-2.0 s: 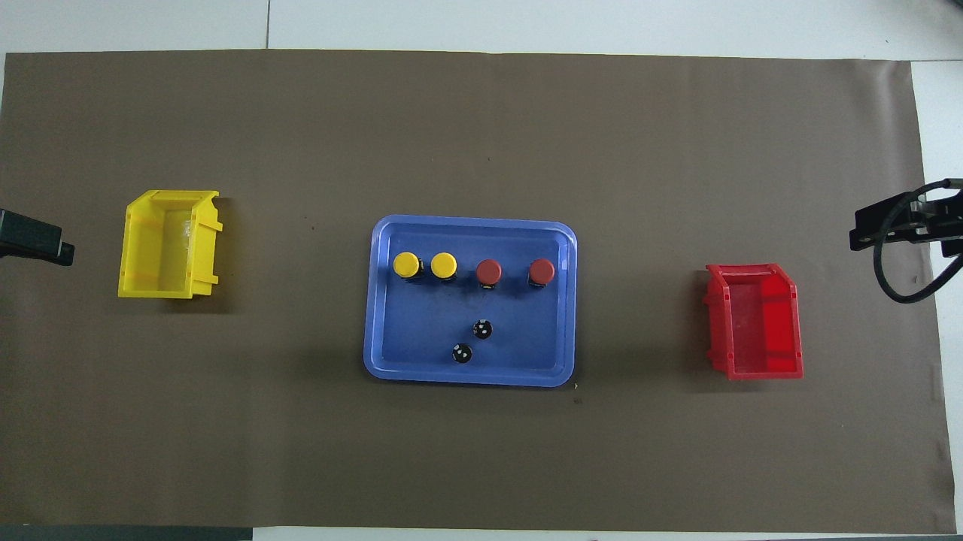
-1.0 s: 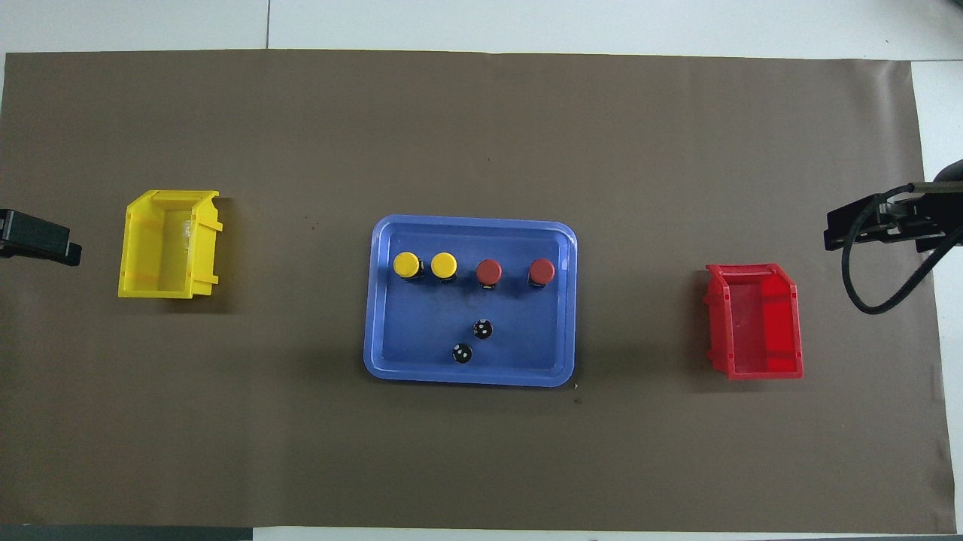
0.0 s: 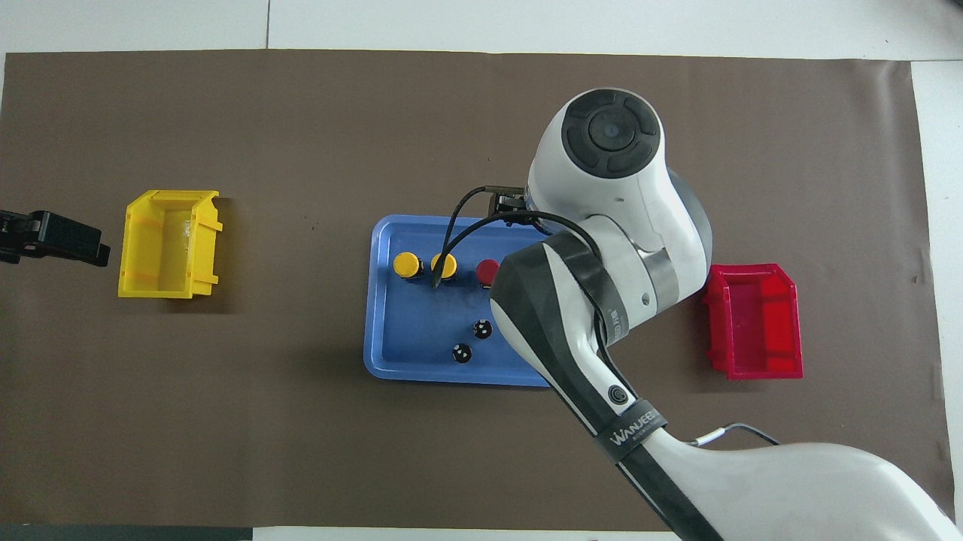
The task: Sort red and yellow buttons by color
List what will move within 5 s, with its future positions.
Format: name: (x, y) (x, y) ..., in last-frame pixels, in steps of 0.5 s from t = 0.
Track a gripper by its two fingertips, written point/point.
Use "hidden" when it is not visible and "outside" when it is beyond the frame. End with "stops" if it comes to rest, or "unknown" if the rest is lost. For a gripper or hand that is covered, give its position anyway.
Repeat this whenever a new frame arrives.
red button: hidden (542, 272) hidden hidden (576, 258) (688, 248) (784, 288) (766, 327) (758, 345) stops
yellow button: (408, 266) (408, 266) (408, 266) (408, 266) (408, 266) (408, 266) (408, 266) (408, 266) (410, 266) (406, 264) (343, 249)
robot's left gripper: (98, 255)/(14, 253) (100, 253)/(15, 255) (100, 253)/(15, 256) (103, 254)/(18, 258) (105, 254)/(21, 259) (271, 228)/(202, 244) (399, 259)/(346, 273) (418, 263)/(373, 275) (422, 259)/(381, 271) (417, 256)/(395, 264) (367, 232)/(342, 241)
robot's right gripper: (574, 230)/(513, 222) (579, 266)/(523, 259) (567, 265)/(519, 260) (558, 272)/(516, 269) (563, 273)/(539, 272) (709, 226)/(680, 226) (812, 285)/(785, 286) (784, 321)/(759, 324) (770, 338)/(747, 341) stops

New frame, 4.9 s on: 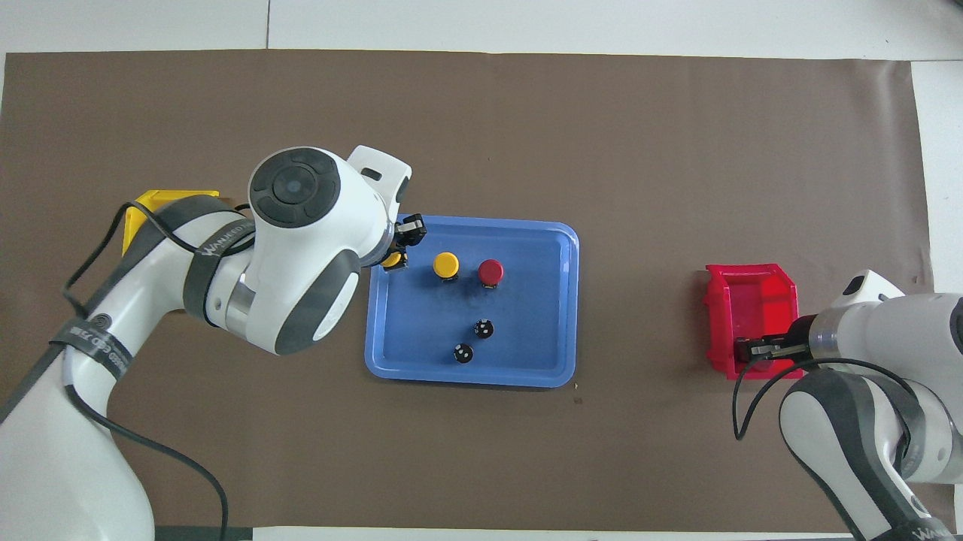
red button: (489, 274) (489, 274) (489, 274) hidden (489, 274) (489, 274) hidden hidden hidden hidden (730, 243)
yellow button: (393, 258) (169, 216) (135, 240) (151, 257) (159, 263) stops
robot's left gripper: (398, 245)/(374, 255) (165, 196)/(138, 205) (122, 224)/(94, 229) (150, 247)/(124, 251) (167, 255)/(143, 259) (151, 246)/(92, 255) (79, 243)/outside (80, 242)/outside (81, 242)/outside (190, 219)/(115, 229) (412, 228)/(355, 246)
robot's right gripper: (770, 344)/(743, 348) (781, 331)/(748, 336) (708, 258)/(660, 260) (561, 235)/(510, 231) (530, 249)/(481, 244) (526, 261)/(478, 257) (525, 267)/(479, 265) (520, 271)/(476, 270) (511, 270)/(483, 269) (525, 254)/(500, 252) (708, 237)/(678, 237)

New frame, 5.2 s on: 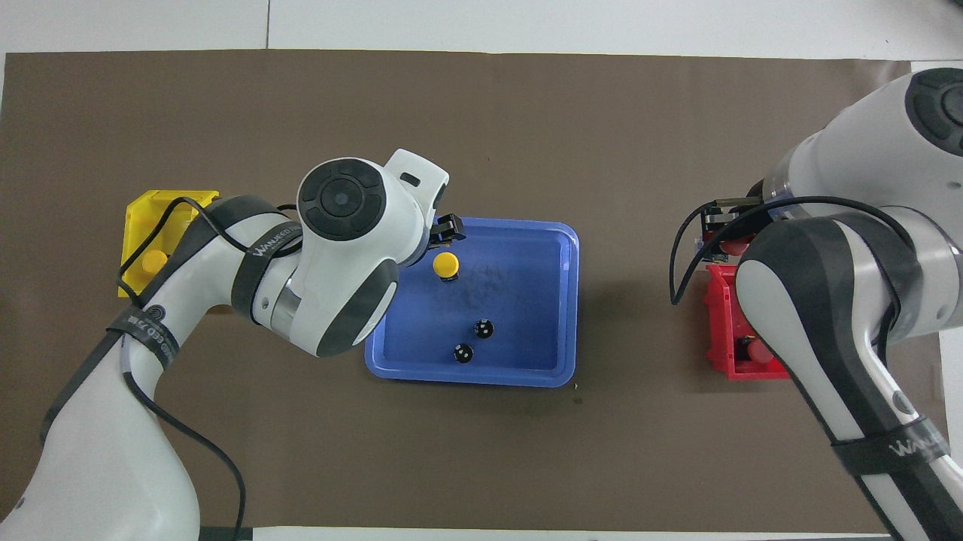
red button: (730, 243) (773, 263) (770, 289) (762, 302) (758, 306) (754, 310) stops
yellow button: (445, 266) (445, 266) (445, 267) (412, 264) (295, 246) (177, 228) (102, 214) (130, 212) (155, 216) (165, 218) (168, 217)
robot's left gripper: (442, 237)/(386, 254) (464, 238)/(418, 252) (459, 249)/(417, 261) (453, 254)/(429, 262) (385, 227)/(360, 238) (159, 200)/(129, 208) (104, 201)/(76, 207) (128, 198)/(101, 204) (154, 202)/(129, 208) (164, 206)/(140, 211) (172, 207)/(119, 220)
robot's right gripper: (744, 238)/(714, 238) (792, 254)/(764, 258) (796, 282)/(770, 284) (783, 293)/(758, 296) (774, 300)/(750, 303) (776, 301)/(746, 304) (806, 272)/(760, 277) (877, 246)/(804, 252) (955, 225)/(869, 229) outside/(890, 214) outside/(883, 226)

